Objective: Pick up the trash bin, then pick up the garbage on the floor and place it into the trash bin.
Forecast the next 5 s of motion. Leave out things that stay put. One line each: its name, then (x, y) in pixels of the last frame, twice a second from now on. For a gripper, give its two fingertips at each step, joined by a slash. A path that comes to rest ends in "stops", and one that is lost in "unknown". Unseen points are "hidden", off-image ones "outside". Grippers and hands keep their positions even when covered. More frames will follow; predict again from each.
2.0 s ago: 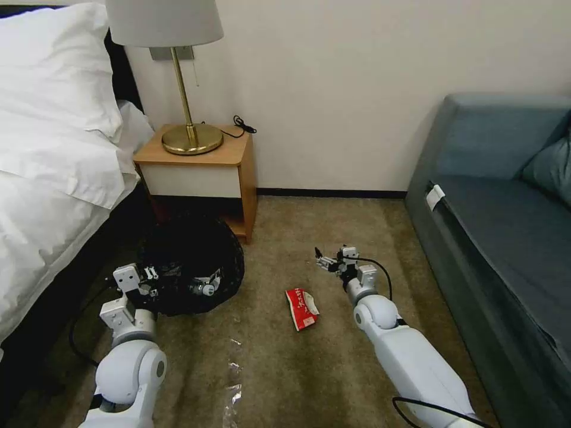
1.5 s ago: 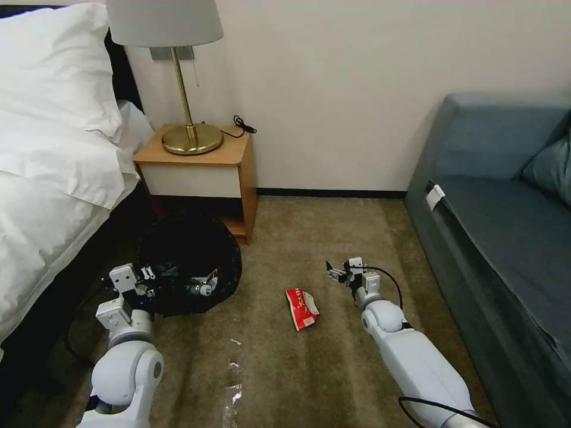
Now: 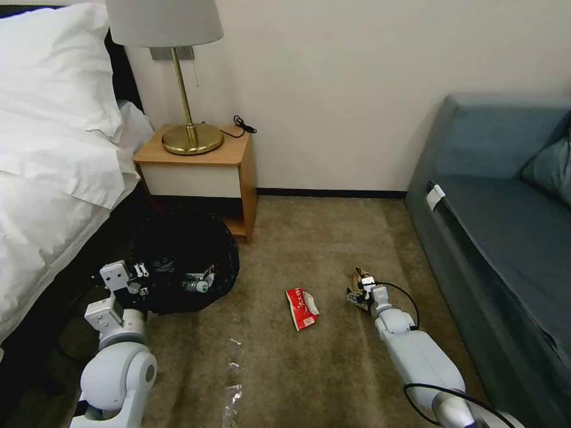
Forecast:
white trash bin with black liner: (186, 262) (187, 261) (186, 259) (187, 260) (190, 261) (191, 261) (192, 260) (196, 259) (200, 259) (203, 259) (193, 260)
brown paper bag: (361, 289) (361, 289) (361, 290) (360, 287) (335, 259) (284, 214) (249, 205) (231, 221) (212, 236) (192, 255) (179, 262)
clear plastic bottle: (198, 282) (199, 281) (199, 279) (199, 279) (203, 281) (203, 281) (205, 281) (210, 280) (214, 280) (217, 280) (205, 284)
robot's left gripper: (135, 254)/(137, 254) (139, 252)/(141, 252) (134, 252)/(137, 252) (136, 252)/(138, 251) (142, 254)/(144, 254) (142, 256)/(144, 255) (146, 254)/(148, 254) (151, 254)/(153, 254) (154, 254)/(156, 254) (156, 254)/(158, 254) (146, 256)/(148, 256)
robot's right gripper: (374, 282)/(349, 289) (376, 289)/(353, 294) (367, 292)/(360, 293) (365, 295)/(365, 295) (345, 262)/(345, 262) (282, 210)/(282, 210) (235, 203)/(235, 203) (216, 230)/(215, 230) (214, 237)/(203, 244) (224, 226)/(193, 244) (257, 211)/(222, 223)

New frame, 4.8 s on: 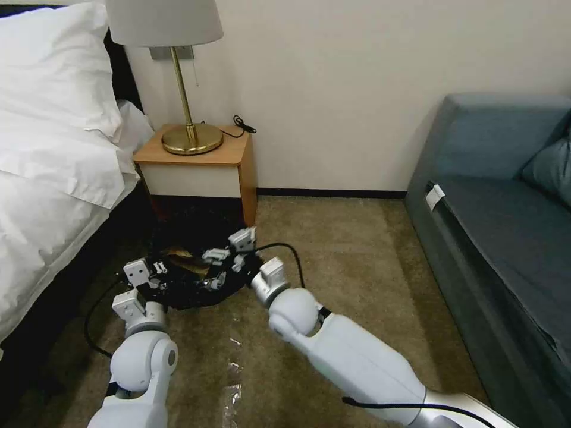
white trash bin with black liner: (199, 259) (184, 261) (189, 262) (188, 263) (187, 263) (185, 262) (187, 262) (190, 261) (194, 263) (197, 262) (202, 260)
brown paper bag: (186, 260) (170, 265) (175, 266) (174, 266) (173, 265) (171, 264) (173, 264) (176, 264) (180, 267) (184, 265) (187, 263)
red and white wrapper: hidden (302, 309) (302, 309) (302, 309) (302, 309) (303, 307) (301, 275) (297, 235) (255, 192) (213, 205) (198, 233)
clear plastic bottle: (211, 283) (195, 286) (201, 287) (200, 287) (199, 287) (197, 286) (199, 286) (203, 286) (206, 288) (210, 286) (214, 284)
robot's left gripper: (153, 255)/(155, 254) (136, 257)/(138, 256) (142, 257)/(144, 256) (141, 257)/(143, 257) (140, 258)/(142, 257) (137, 257)/(139, 256) (136, 256)/(138, 256) (142, 257)/(144, 256) (147, 258)/(149, 258) (151, 256)/(153, 255) (156, 255)/(158, 255)
robot's right gripper: (238, 218)/(202, 235) (286, 235)/(254, 240) (307, 287)/(279, 293) (318, 297)/(292, 305) (319, 298)/(295, 306) (315, 298)/(304, 302) (311, 295)/(311, 295) (301, 229)/(301, 229) (262, 189)/(262, 189) (219, 193)/(219, 193) (208, 228)/(207, 229)

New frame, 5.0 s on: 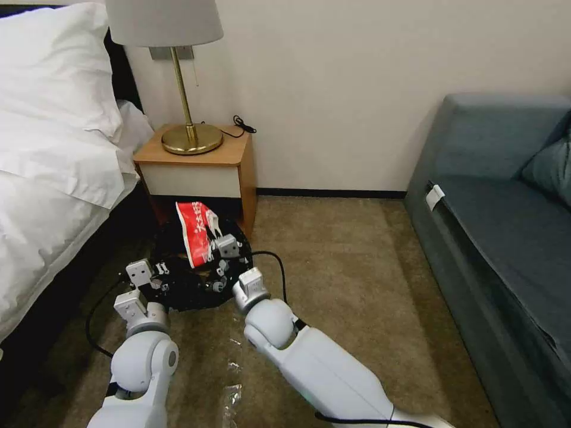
red and white wrapper: (198, 233) (219, 241) (228, 242) (216, 251) (213, 262) (210, 273) (211, 275) (214, 271) (216, 267) (221, 264) (227, 262)
robot's left gripper: (156, 255)/(158, 255) (157, 255)/(159, 254) (158, 253)/(160, 252) (158, 253)/(160, 253) (159, 256)/(161, 256) (151, 260)/(153, 259) (146, 262)/(148, 261) (144, 257)/(146, 256) (154, 255)/(155, 254) stops
robot's right gripper: (208, 228)/(207, 229) (216, 235)/(201, 241) (225, 234)/(191, 252) (212, 243)/(182, 273) (202, 246)/(178, 280) (187, 248)/(173, 287) (194, 229)/(177, 267) (254, 188)/(225, 214) (381, 193)/(344, 200) (401, 207)/(364, 206) (402, 220)/(365, 217)

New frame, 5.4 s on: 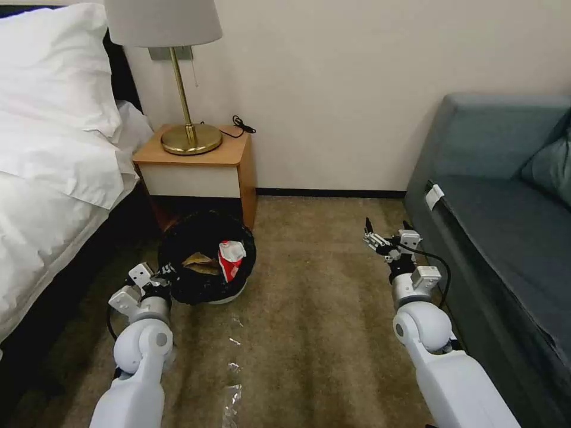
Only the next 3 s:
red and white wrapper: (231, 259) (226, 262) (225, 262) (218, 259) stops
robot's left gripper: (168, 262)/(169, 261) (170, 270)/(171, 269) (170, 272)/(176, 266) (162, 273)/(180, 257) (148, 240)/(185, 234) (158, 230)/(196, 231) (161, 230)/(199, 230)

